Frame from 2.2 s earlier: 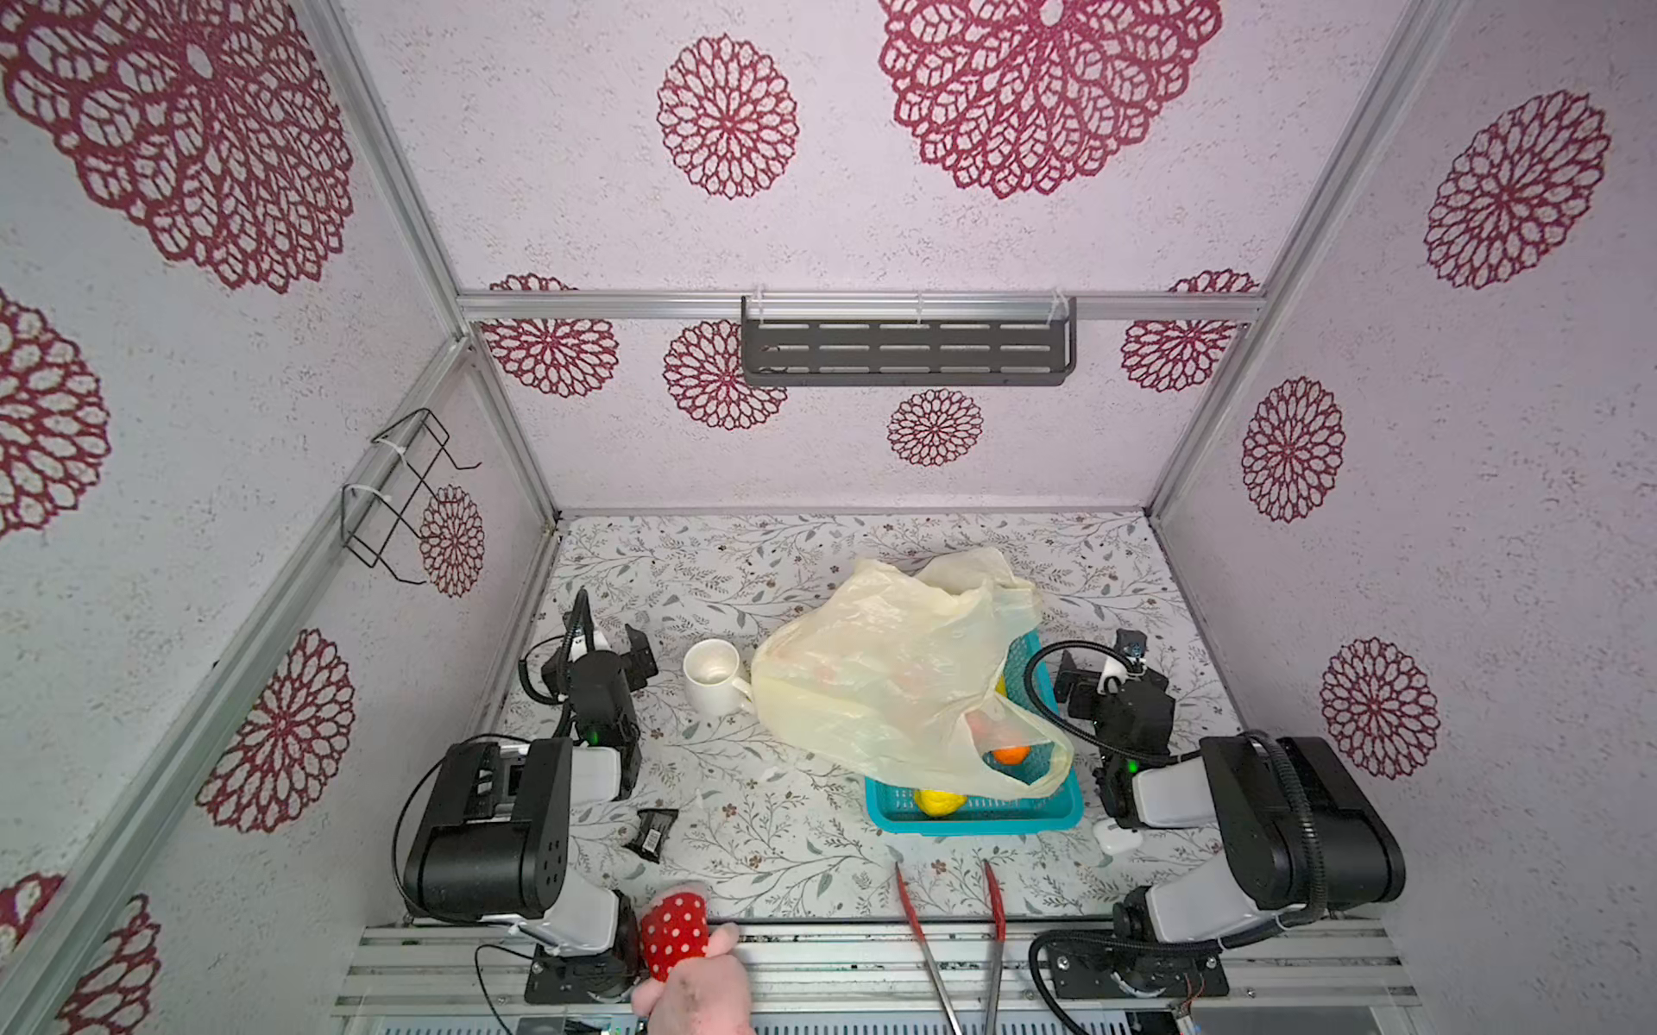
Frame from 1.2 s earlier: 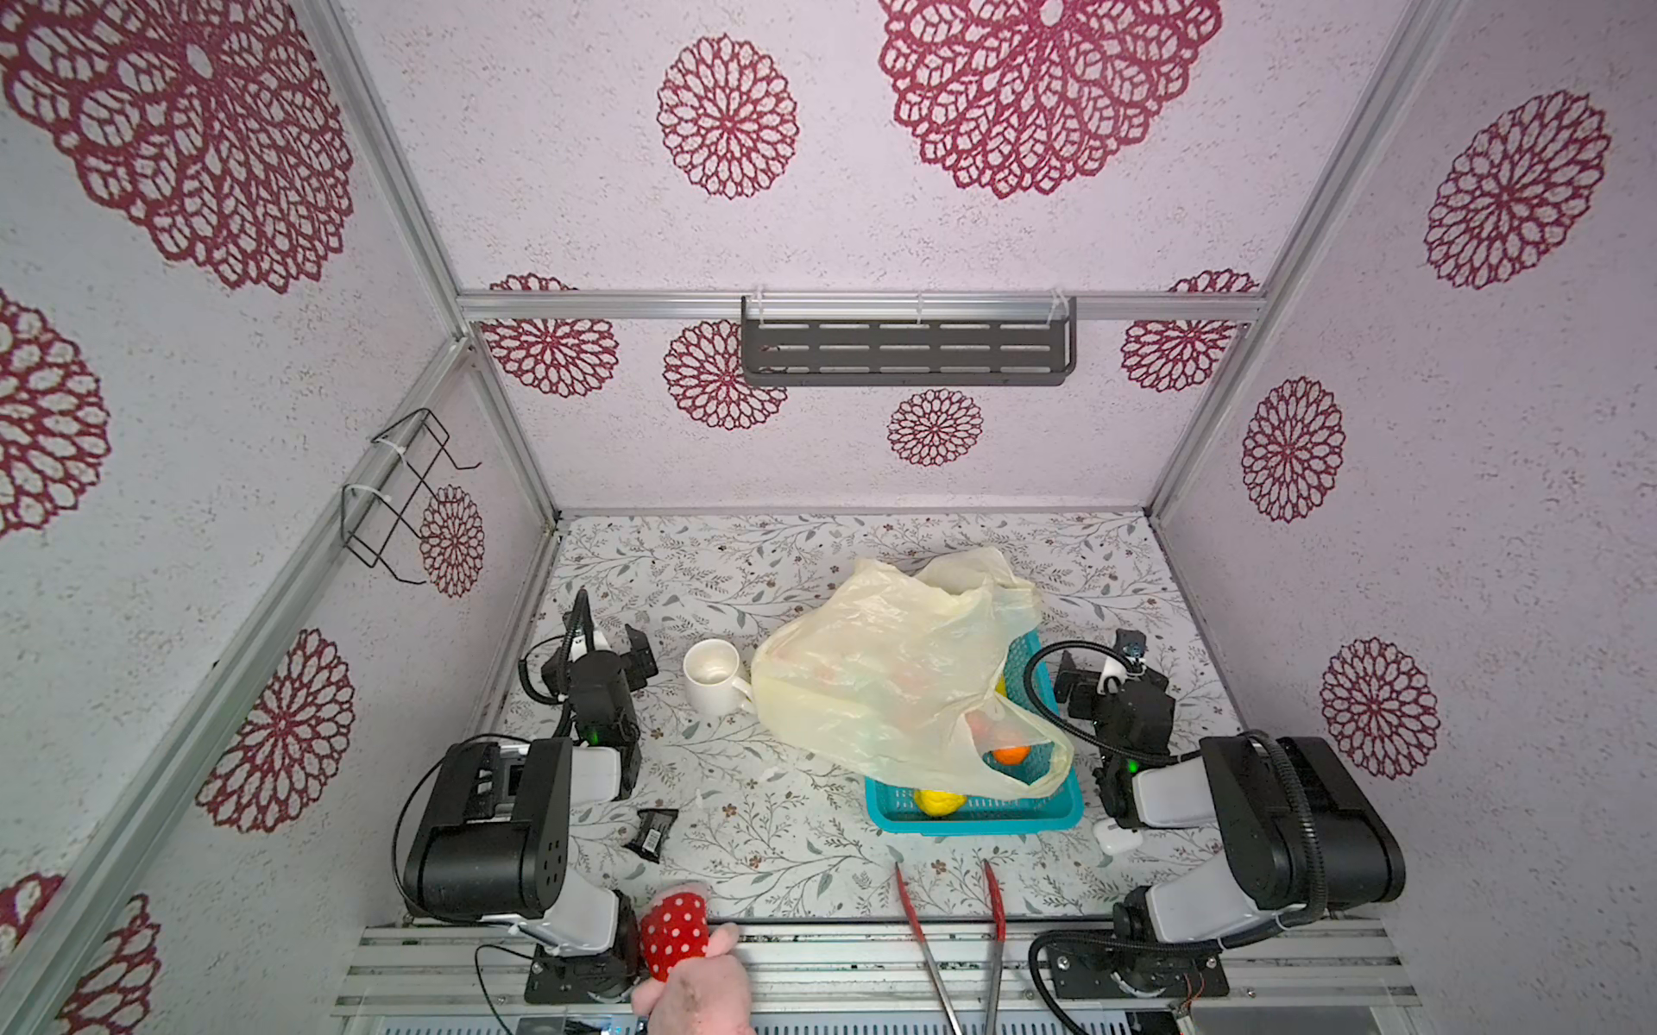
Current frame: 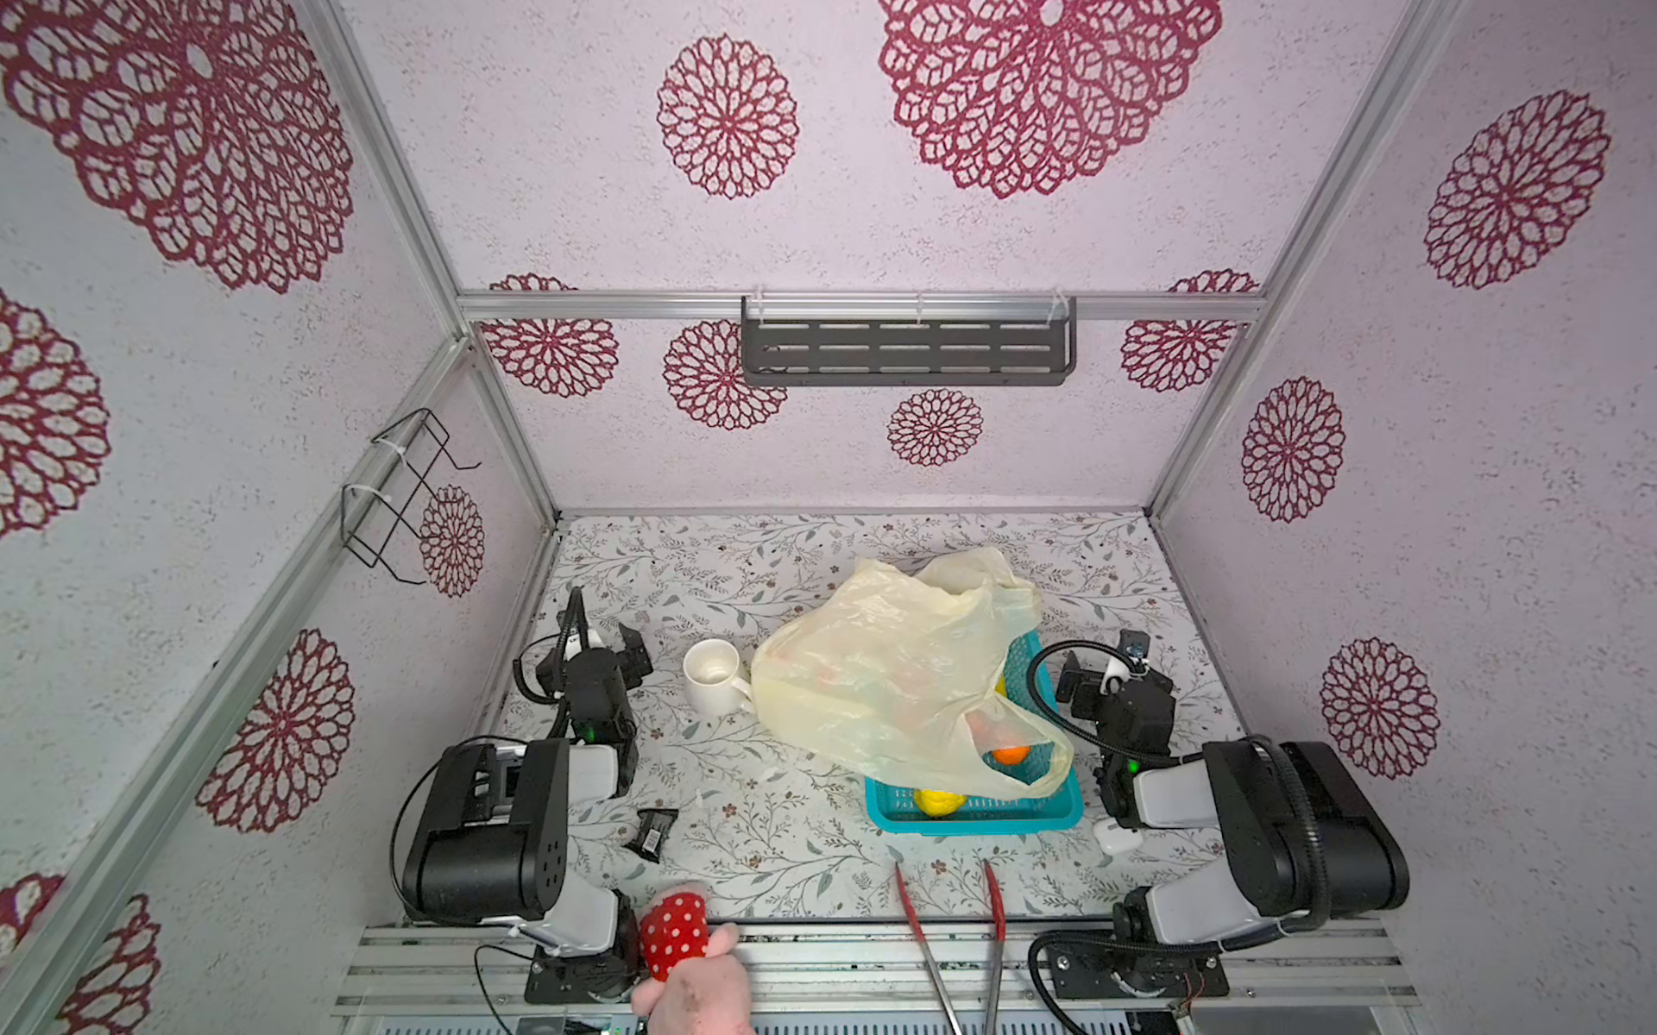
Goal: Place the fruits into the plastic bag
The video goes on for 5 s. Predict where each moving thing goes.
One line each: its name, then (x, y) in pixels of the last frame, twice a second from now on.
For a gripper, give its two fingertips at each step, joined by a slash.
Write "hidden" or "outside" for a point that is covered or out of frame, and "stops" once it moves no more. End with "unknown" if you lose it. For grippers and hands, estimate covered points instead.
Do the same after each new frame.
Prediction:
pale yellow plastic bag: (901, 673) (901, 673) (901, 673) (901, 669) (897, 662) (892, 656) (876, 642) (867, 640) (867, 634) (864, 632) (857, 619)
robot's left gripper: (558, 652)/(622, 629) (654, 534)/(725, 513) (984, 643)/(1039, 691) (979, 638)/(1021, 693) (960, 665)/(994, 710) (952, 676)/(954, 678) (901, 598)/(903, 598) (888, 605)/(889, 606) (872, 590)/(874, 590) (875, 592)/(876, 592) (845, 581)/(846, 581)
robot's right gripper: (1072, 656)/(1139, 666) (1137, 596)/(1206, 632) (1109, 591)/(1174, 626) (1092, 598)/(1156, 632) (1079, 597)/(1139, 629) (1069, 593)/(1128, 624) (1017, 571)/(1075, 584) (922, 597)/(970, 592) (941, 628)/(997, 629) (926, 569)/(974, 568) (924, 630)/(974, 635)

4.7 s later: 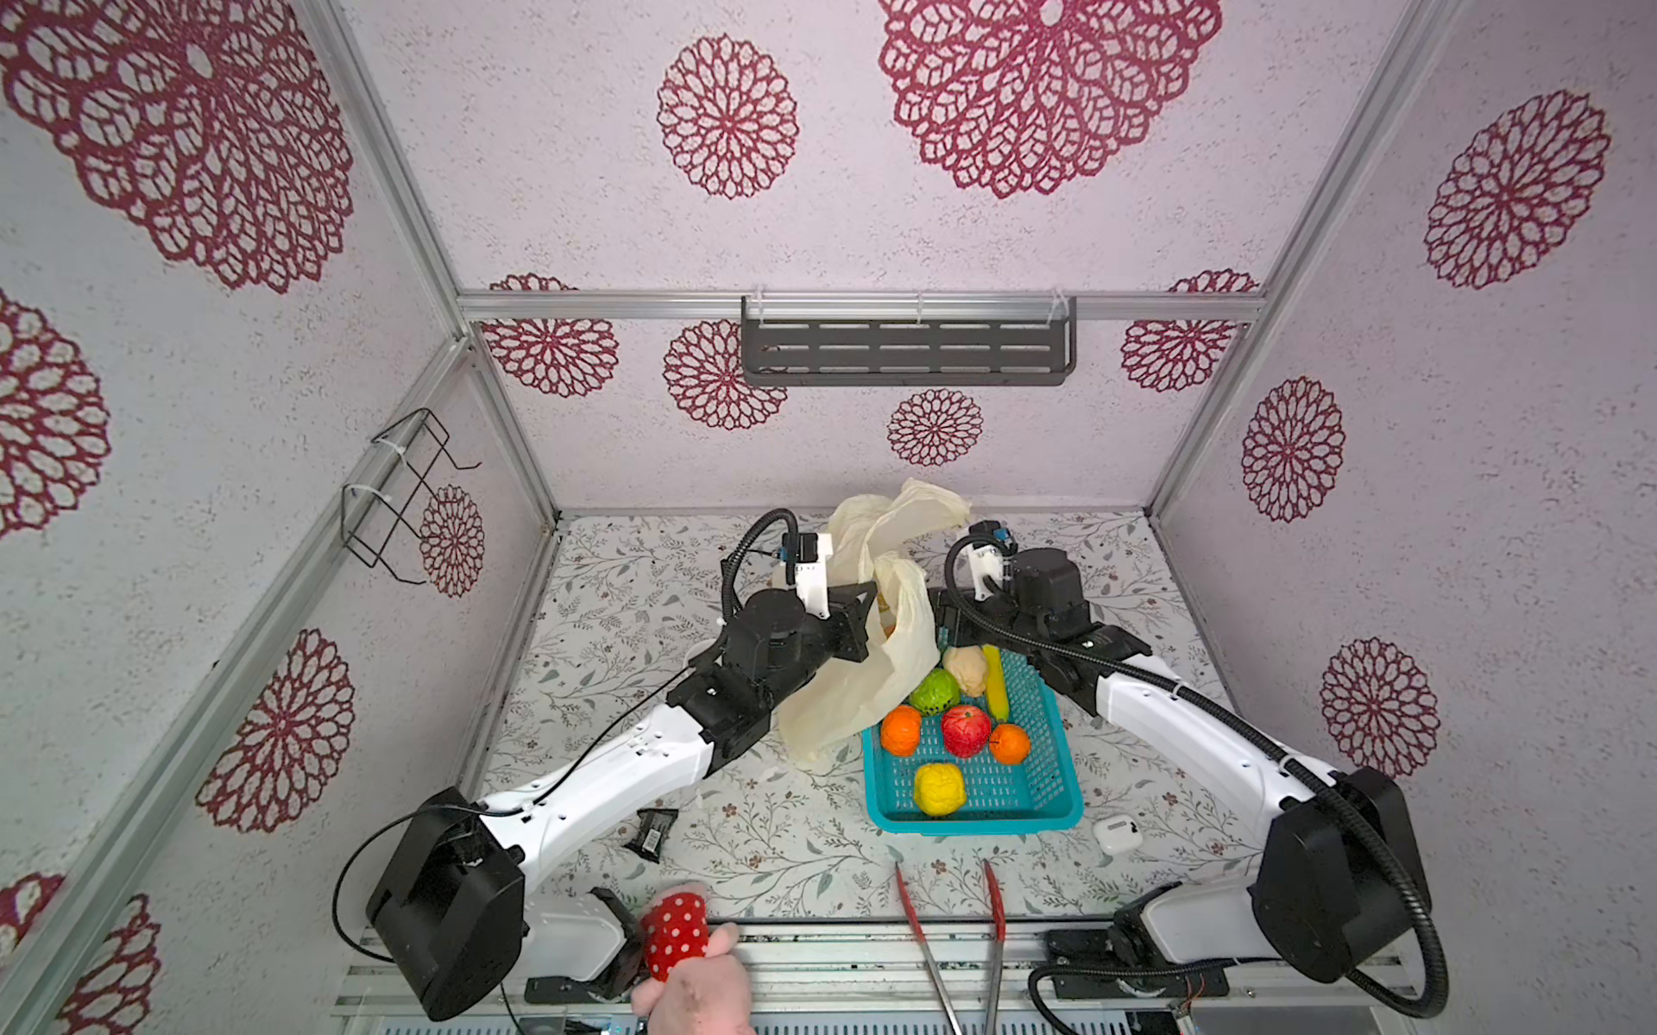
red apple: (966, 730) (966, 730) (966, 730) (966, 730) (961, 711) (940, 618) (919, 525) (860, 617) (836, 636) hidden hidden
robot's left gripper: (872, 587)/(873, 587) (832, 576)/(834, 576) (828, 581)/(830, 581) (836, 579)/(837, 579) (842, 583)/(843, 583) (856, 585)/(857, 586) (854, 600)/(855, 600) (824, 602)/(826, 602) (794, 611)/(795, 610) (769, 623)/(770, 622) (798, 607)/(799, 606)
robot's right gripper: (900, 603)/(946, 601) (952, 617)/(1003, 629) (967, 631)/(1020, 637) (951, 726)/(1002, 724) (946, 735)/(976, 731) (1025, 602)/(1059, 607) (906, 531)/(931, 521) (846, 629)/(865, 619) (810, 664)/(835, 651) (823, 630)/(866, 610) (926, 628)/(971, 620)

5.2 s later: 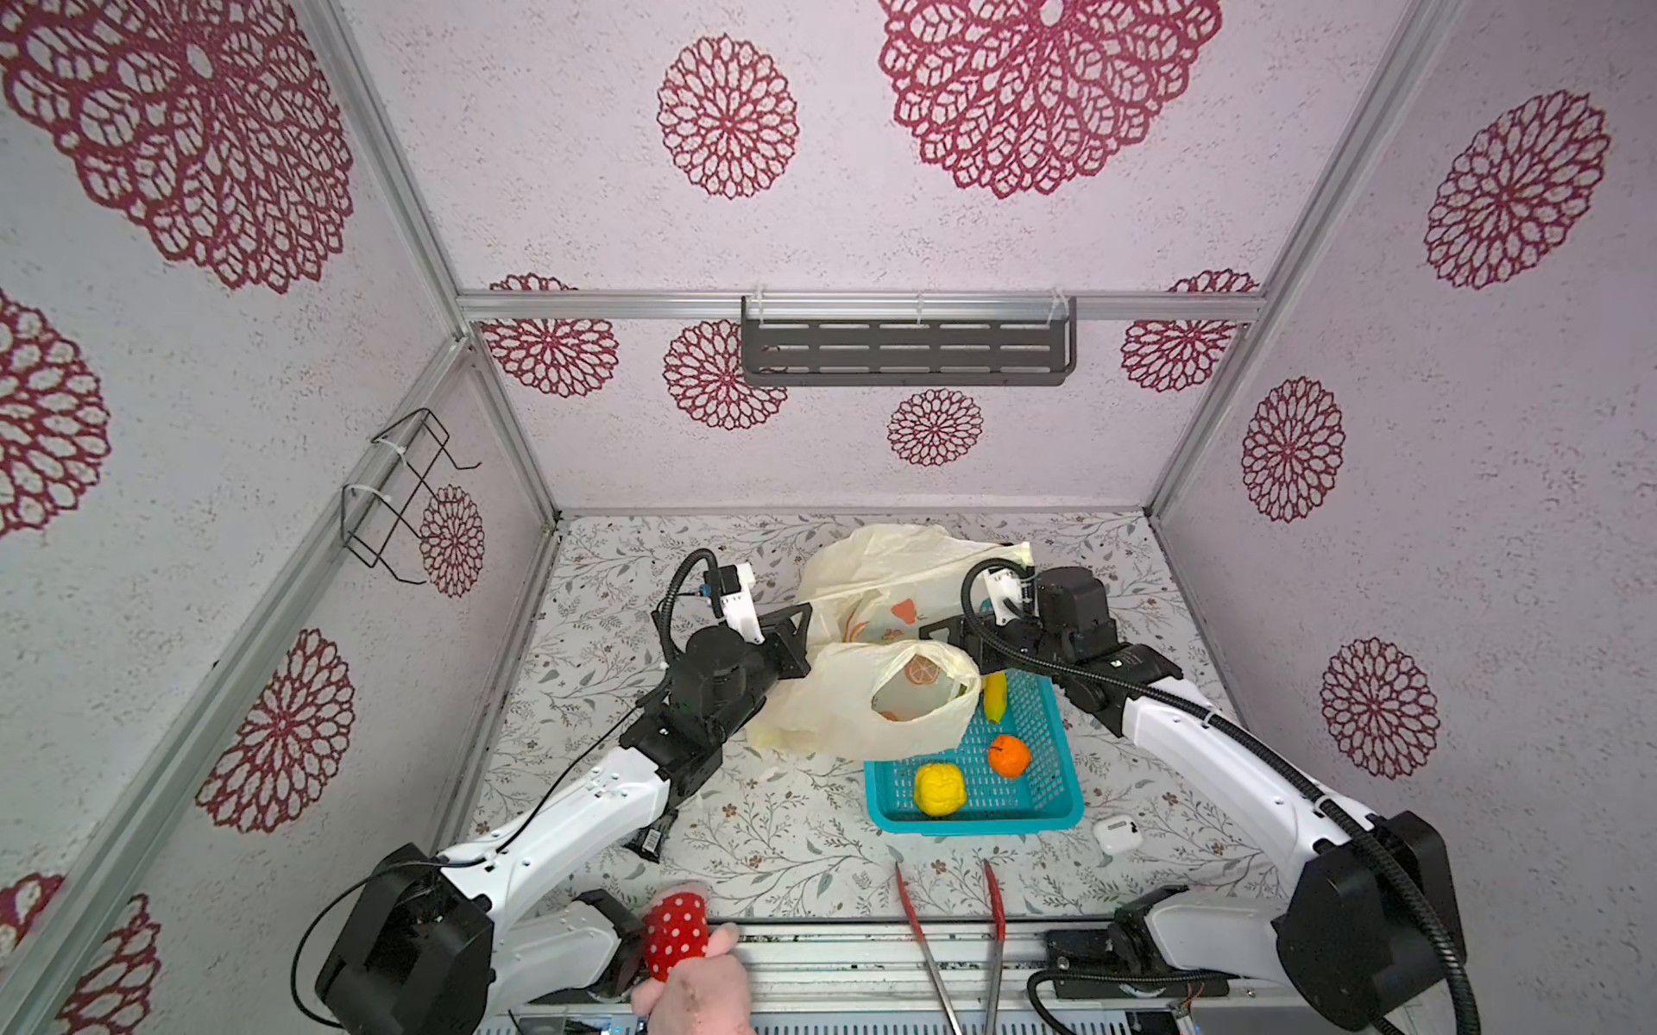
bumpy green fruit: hidden hidden (940, 691) (940, 691) (940, 691) (940, 691) (942, 682) (960, 625) (888, 618) hidden hidden
robot's left gripper: (805, 607)/(807, 607) (811, 596)/(812, 596) (793, 592)/(794, 591) (785, 597)/(786, 596) (779, 594)/(780, 593) (780, 597)/(782, 597) (783, 598)/(784, 597) (790, 597)/(791, 596) (794, 597)/(796, 596) (775, 602)/(776, 601) (765, 605)/(767, 604)
robot's right gripper: (923, 631)/(964, 624) (871, 674)/(908, 660) (908, 640)/(953, 626) (961, 636)/(1013, 637) (943, 672)/(991, 675) (915, 684)/(961, 686) (918, 686)/(955, 688) (956, 605)/(993, 607) (856, 622)/(884, 613) (830, 669)/(865, 655) (853, 627)/(894, 608)

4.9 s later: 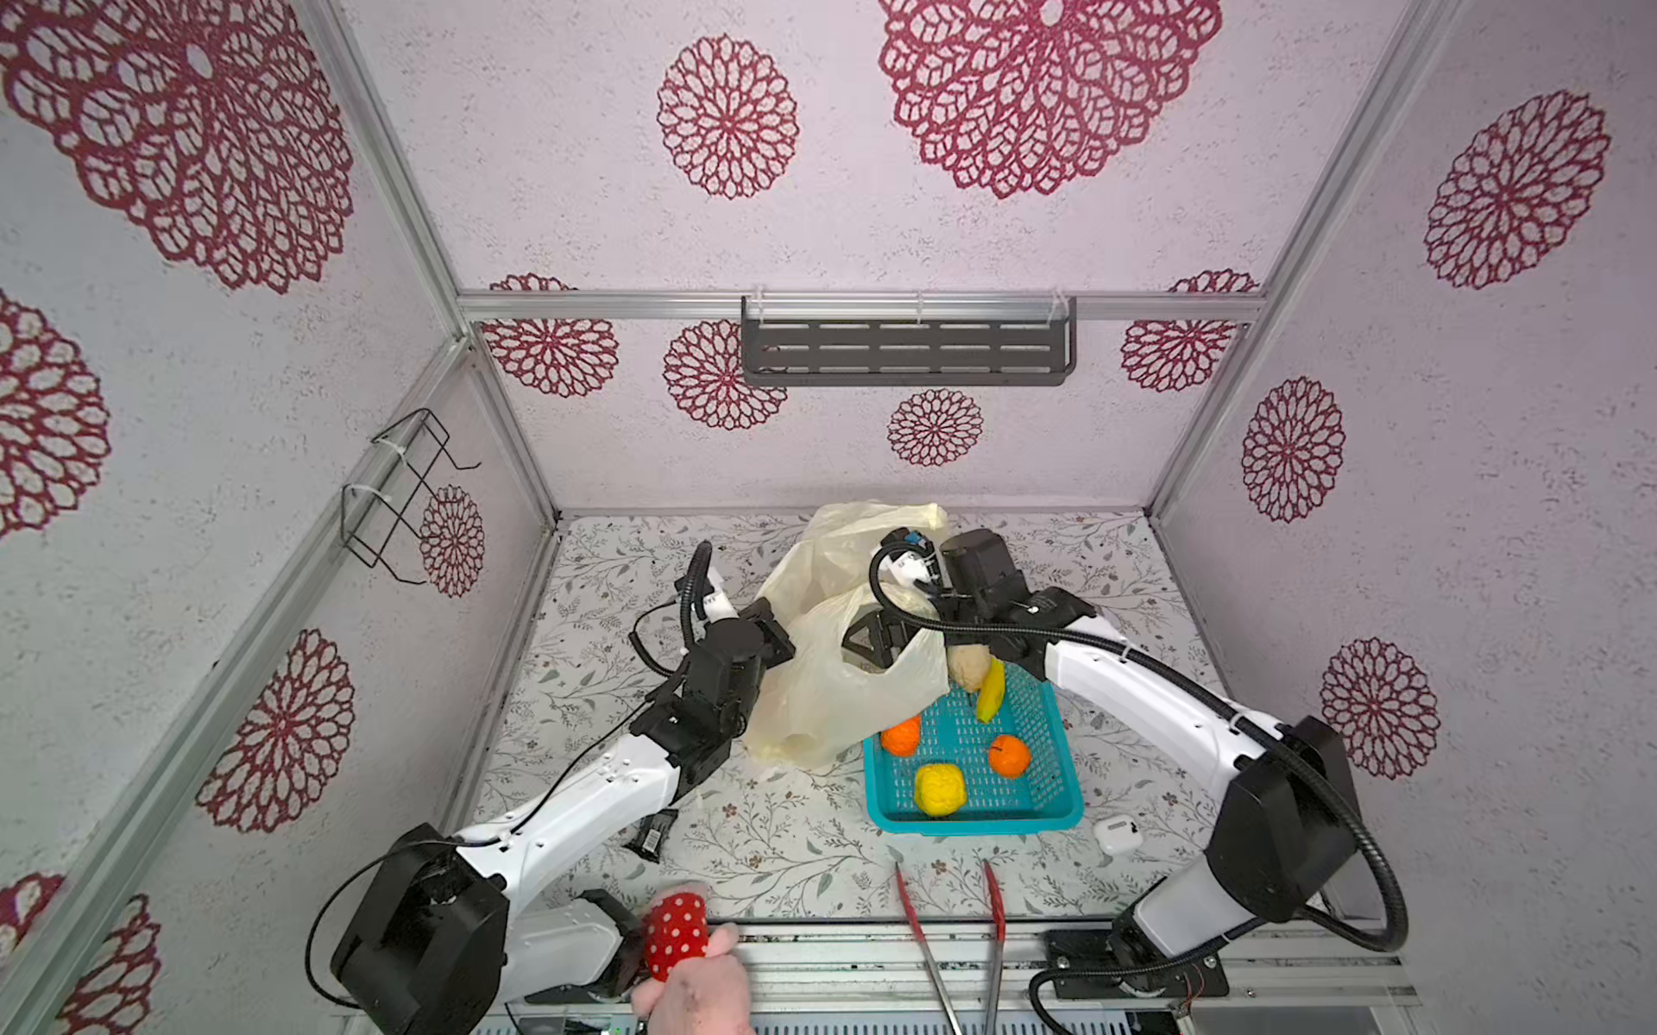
beige pear: (968, 662) (968, 662) (968, 662) (968, 663) (965, 660) (979, 618) (943, 604) (879, 621) hidden hidden hidden
robot's right gripper: (843, 639)/(883, 620) (948, 600)/(996, 598) (957, 641)/(1006, 648) (947, 649)/(996, 656) (946, 659)/(982, 663) (966, 610)/(1002, 612) (942, 615)/(973, 609) (863, 619)/(890, 608) (823, 648)/(859, 631) (861, 627)/(901, 607) (955, 615)/(1005, 615)

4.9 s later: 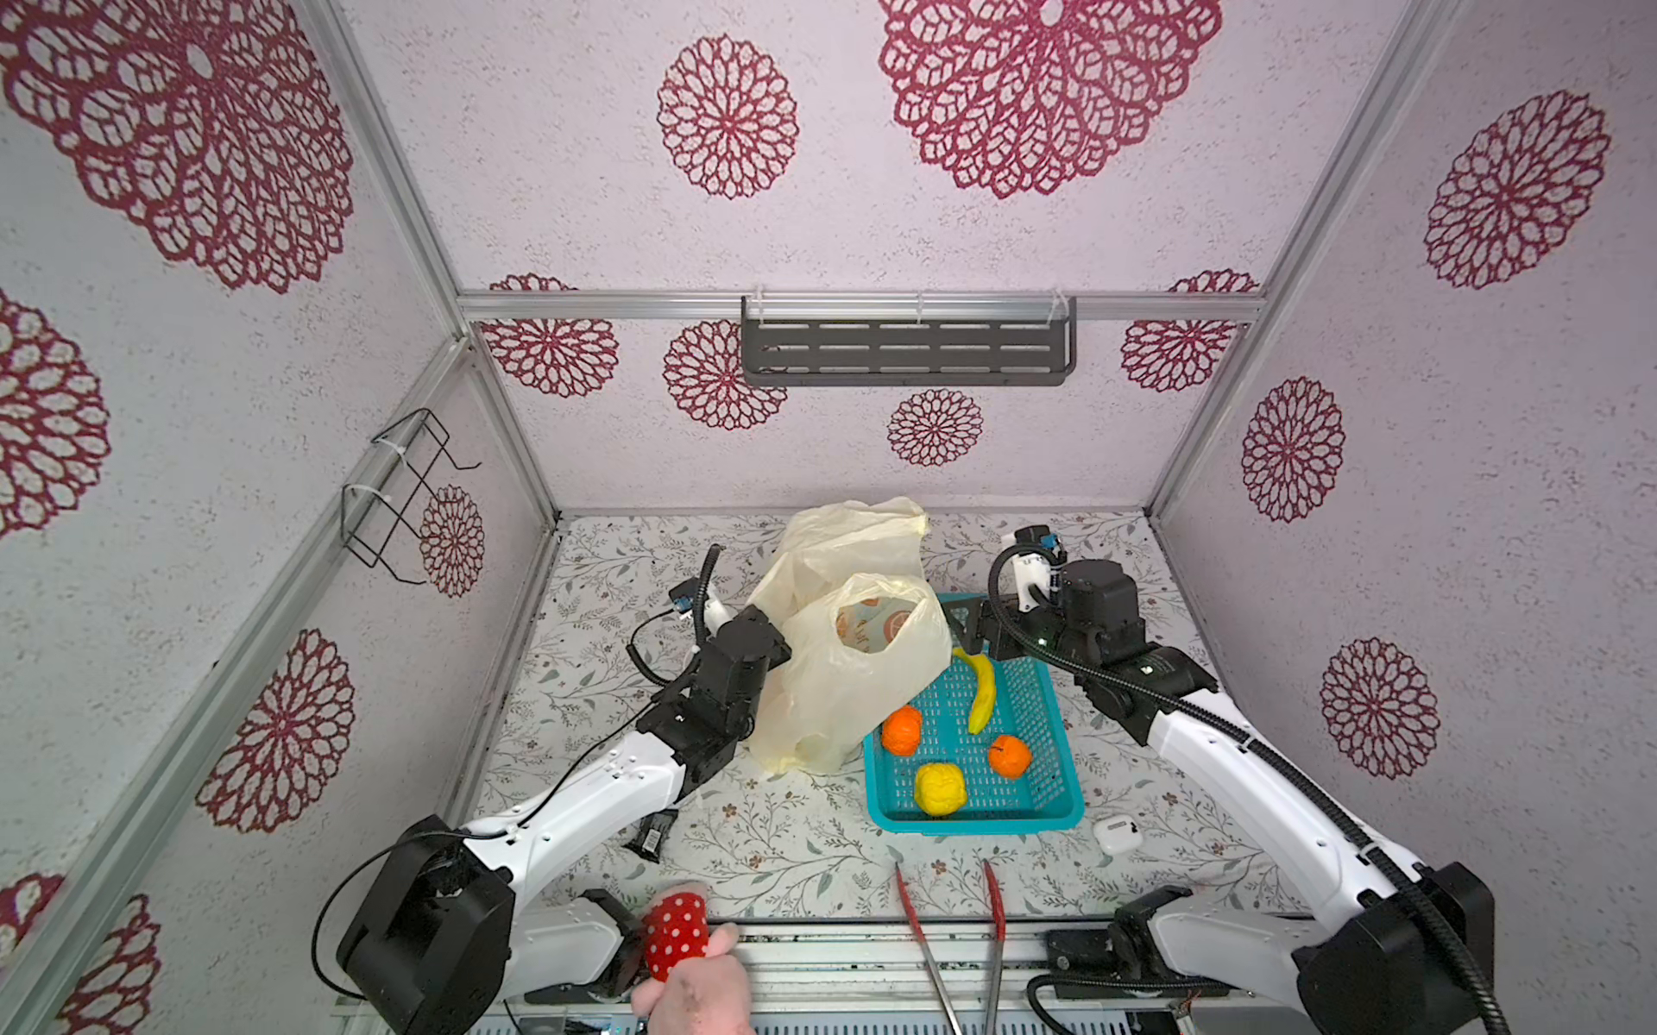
yellow banana: (981, 686) (981, 686) (981, 686) (988, 673) (978, 627) (935, 566) (872, 564) (860, 605) hidden hidden hidden
robot's right gripper: (942, 609)/(989, 603) (963, 667)/(1004, 672) (964, 695)/(997, 699) (976, 694)/(992, 696) (995, 615)/(1013, 618) (932, 590)/(949, 588) (869, 595)/(885, 590) (856, 633)/(872, 627) (840, 639)/(878, 623) (920, 580)/(968, 570) (941, 685)/(984, 678)

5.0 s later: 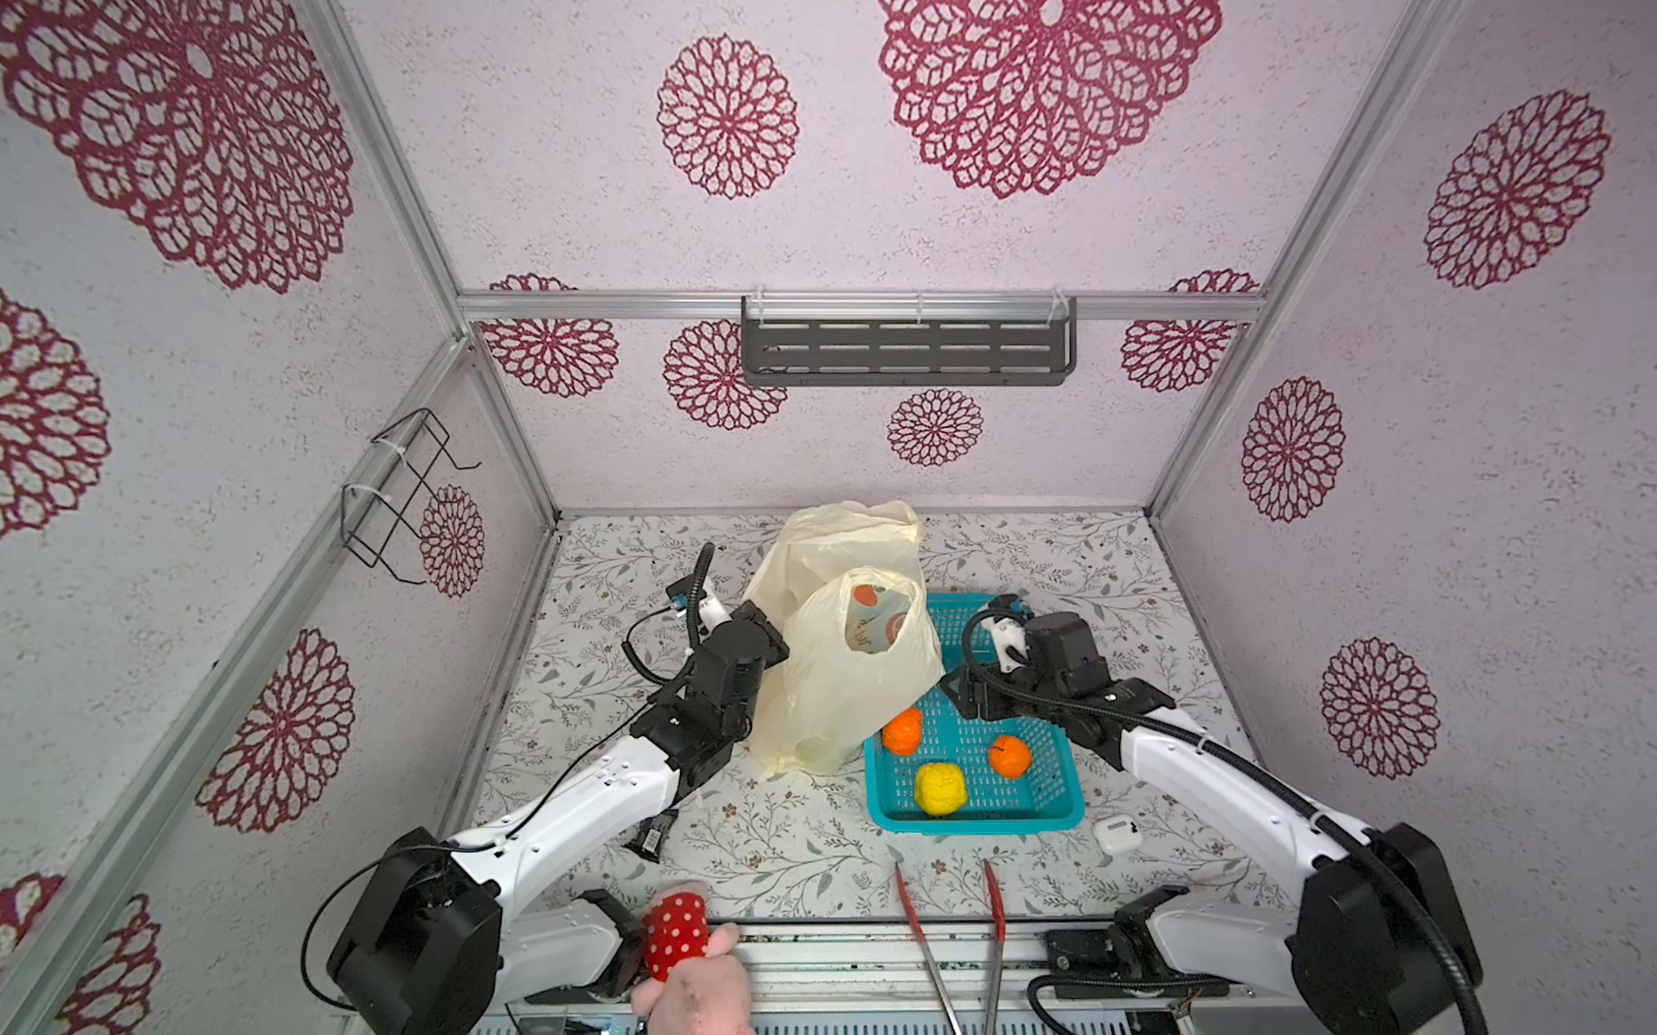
orange: (898, 732) (898, 732) (907, 725) (963, 608) hidden hidden hidden hidden hidden hidden hidden
small orange: (1010, 756) (1010, 756) (1010, 756) (1010, 756) (1010, 756) (1010, 756) (1010, 756) (1008, 759) (1002, 762) (966, 664) (862, 635)
robot's right gripper: (941, 685)/(984, 678) (882, 717)/(920, 702) (892, 731)/(919, 718) (947, 608)/(980, 601) (855, 632)/(878, 619) (819, 653)/(851, 633) (935, 589)/(980, 582) (975, 729)/(1026, 726) (976, 776)/(1017, 772) (952, 675)/(987, 673) (840, 608)/(867, 602)

